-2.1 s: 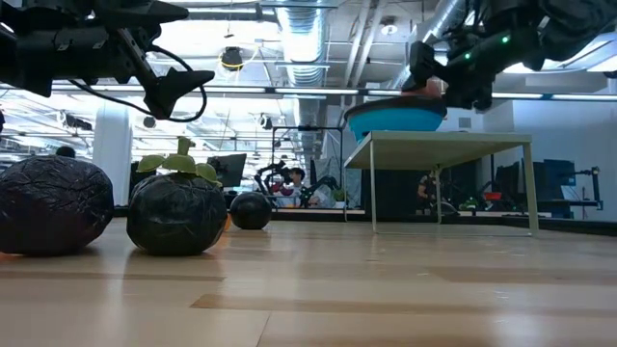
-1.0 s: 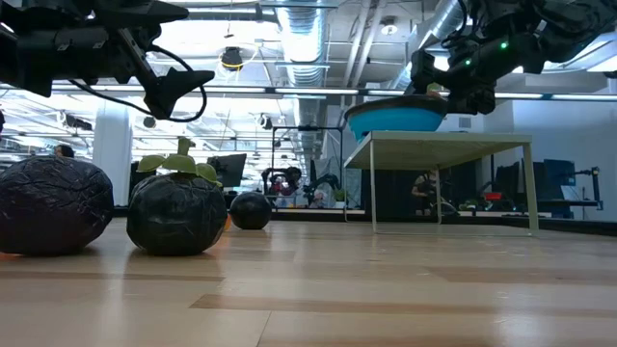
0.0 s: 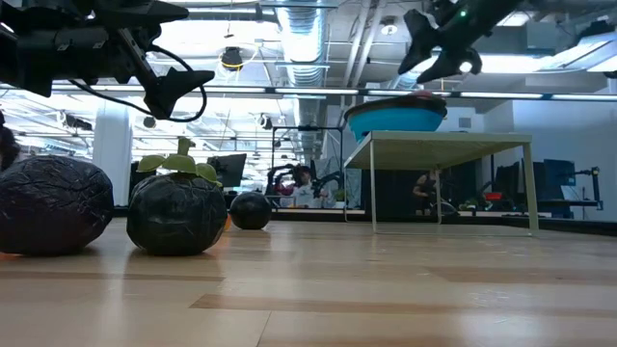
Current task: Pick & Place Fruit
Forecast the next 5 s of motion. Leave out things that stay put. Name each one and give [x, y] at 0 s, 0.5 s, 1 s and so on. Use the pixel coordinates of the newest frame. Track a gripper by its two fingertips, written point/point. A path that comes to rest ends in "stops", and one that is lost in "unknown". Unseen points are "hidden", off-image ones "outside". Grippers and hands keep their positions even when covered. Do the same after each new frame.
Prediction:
small dark round fruit: [251, 211] [251, 211] [251, 211] [251, 211] [251, 211] [251, 211] [252, 211] [254, 210] [248, 198] [268, 111] [342, 64]
robot's left gripper: [213, 73]/[189, 16] [213, 73]/[189, 16] [213, 73]/[189, 16] [204, 56]/[164, 4] [205, 145]/[197, 137] [231, 193]/[230, 194] [251, 210]/[248, 209] [261, 222]/[258, 222] [257, 201]/[255, 199] [273, 112]/[276, 107] [342, 67]/[353, 63]
robot's right gripper: [399, 73]/[416, 81] [417, 91]/[420, 93] [389, 49]/[390, 50] [338, 19]/[338, 19] [293, 101]/[293, 101] [273, 95]/[273, 95] [267, 84]/[267, 84] [267, 84]/[267, 84] [267, 84]/[267, 84] [332, 81]/[332, 82] [344, 115]/[345, 115]

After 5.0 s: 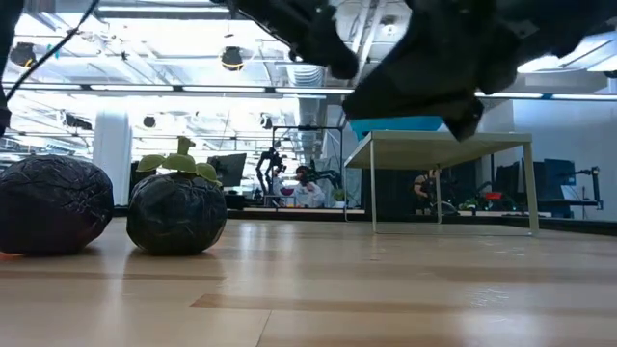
robot's left gripper: [342, 67]/[353, 63] [360, 93]/[372, 90] [361, 100]/[376, 96] [353, 76]/[370, 70] outside [166, 137]/[158, 128] [199, 168]/[203, 162] [227, 205]/[230, 207] [216, 191]/[217, 191] [215, 194]/[215, 194] [254, 122]/[254, 122]
robot's right gripper: [344, 115]/[345, 115] [321, 114]/[322, 115] [318, 111]/[318, 111] [316, 106]/[316, 106] [312, 110]/[312, 111] [242, 91]/[248, 96] [250, 26]/[268, 49] [252, 27]/[267, 47] [255, 29]/[267, 45] [255, 29]/[267, 45] outside

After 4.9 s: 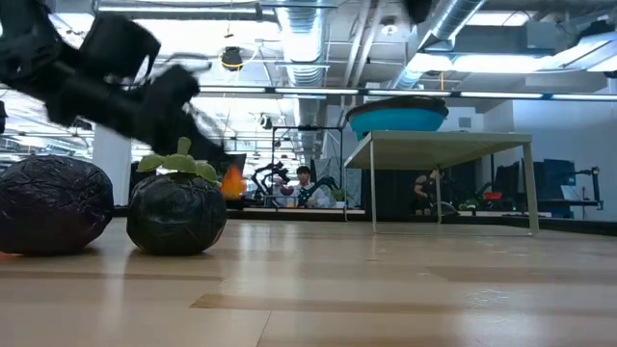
orange pear: [231, 183] [336, 29] [363, 81] hidden hidden hidden hidden hidden hidden hidden hidden
robot's left gripper: [236, 157]/[236, 157] [332, 14]/[332, 14] [377, 71]/[377, 71] [373, 90]/[373, 90] [371, 95]/[372, 95] [361, 68]/[365, 65] outside outside [253, 31]/[251, 24] stops
robot's right gripper: outside outside [381, 12]/[388, 34] [382, 10]/[389, 33] [382, 10]/[389, 33] [381, 12]/[388, 34] [332, 62]/[342, 75] [272, 43]/[279, 59] [263, 84]/[271, 92] [263, 86]/[271, 94] [253, 97]/[262, 112]

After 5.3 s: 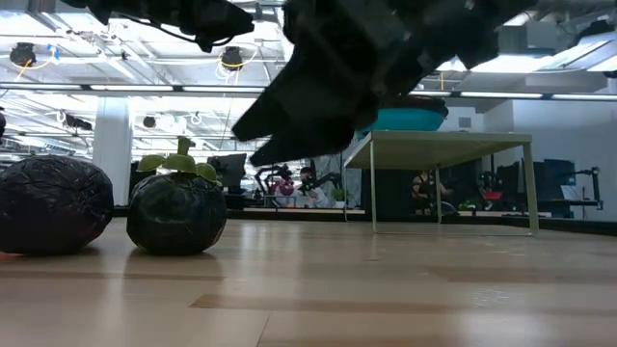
mangosteen with green leaves: [176, 205] [176, 205] [185, 199] [334, 23] [391, 18] [398, 36] [397, 66] [396, 84] [394, 96] stops
robot's left gripper: [254, 29]/[252, 22] [254, 26]/[253, 19] [254, 25]/[253, 18] [255, 24]/[253, 17] [255, 22]/[254, 15] [255, 21]/[254, 13] [255, 19]/[254, 12] stops
robot's right gripper: [234, 140]/[251, 166] [128, 206]/[172, 214] [151, 226]/[180, 228] [305, 42]/[315, 65] [363, 21]/[378, 40] [375, 44]/[393, 56] [378, 76]/[398, 84] [379, 85]/[405, 94] [380, 58]/[406, 71] outside outside

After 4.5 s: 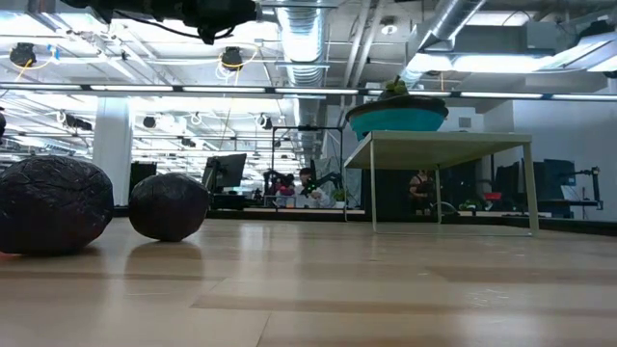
dark purple passion fruit: [169, 207] [169, 207] [169, 207] [169, 207] [169, 207] [169, 207] [169, 207] [169, 207] [169, 207] [191, 157] [218, 94]
robot's left gripper: [256, 15]/[255, 8] [256, 15]/[255, 8] [256, 15]/[255, 7] [256, 14]/[255, 7] [257, 12]/[255, 5] [264, 6]/outside [261, 100]/[259, 93] [238, 115]/[239, 106] [174, 192]/[168, 163] [187, 233]/[177, 204] [187, 225]/[177, 199]
robot's right gripper: outside outside outside [385, 24]/[368, 49] [431, 131]/[426, 142] [492, 166]/[487, 173] [440, 155]/[445, 167] [427, 178]/[436, 186] [424, 175]/[432, 184] [420, 167]/[428, 178] [408, 154]/[417, 165]

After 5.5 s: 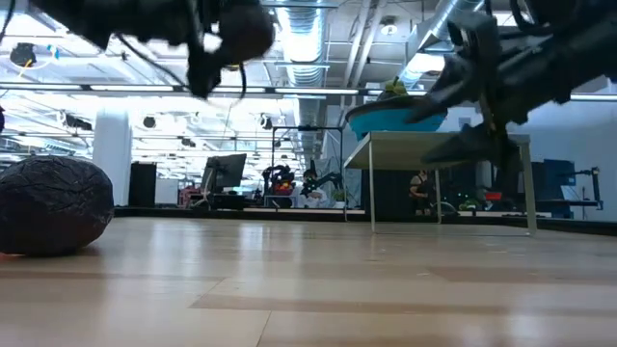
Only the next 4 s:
dark purple passion fruit: [246, 32] [325, 25] [369, 72] [370, 98] [374, 104] hidden hidden hidden hidden
robot's left gripper: [263, 55]/[259, 6] [328, 27]/outside [366, 85]/[380, 65] [364, 106]/[379, 89] [364, 106]/[382, 84] [356, 62]/[369, 42] [270, 26]/outside [126, 148]/[145, 125] [96, 201]/[72, 188]
robot's right gripper: [404, 124]/[419, 159] [428, 7]/[435, 65] [462, 13]/[466, 70] [437, 31]/[450, 79] [436, 29]/[449, 77] [435, 33]/[447, 80] [420, 57]/[426, 94] outside/[394, 38] outside/[306, 23]

